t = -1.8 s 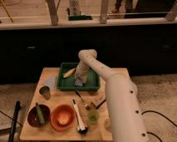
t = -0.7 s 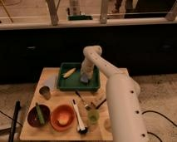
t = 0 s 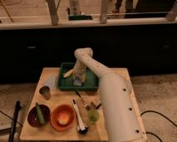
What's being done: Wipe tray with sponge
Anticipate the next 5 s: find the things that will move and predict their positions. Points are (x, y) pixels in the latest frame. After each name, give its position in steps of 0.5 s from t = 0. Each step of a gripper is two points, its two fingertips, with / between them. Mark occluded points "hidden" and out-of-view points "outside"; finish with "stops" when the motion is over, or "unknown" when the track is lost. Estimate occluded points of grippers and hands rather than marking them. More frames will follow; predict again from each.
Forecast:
blue sponge: (78, 81) (83, 82) (86, 79) (80, 77) (79, 81) (81, 78) (84, 76) (81, 78) (80, 81) stops
robot's right gripper: (77, 82)/(76, 81) (82, 83)/(81, 82) (85, 78)/(84, 78) (79, 78)/(78, 77) (78, 81)/(77, 81) (85, 79)/(84, 79) (83, 75)/(82, 74) (77, 78)/(77, 78) (83, 81)/(82, 81) (88, 78)/(87, 78) (81, 78)/(80, 78)

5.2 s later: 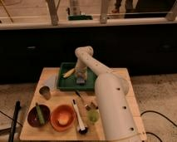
blue sponge: (80, 80) (84, 80) (88, 81) stops
robot's right gripper: (79, 80)/(78, 79) (83, 81)/(83, 80) (87, 80)/(87, 80) stops

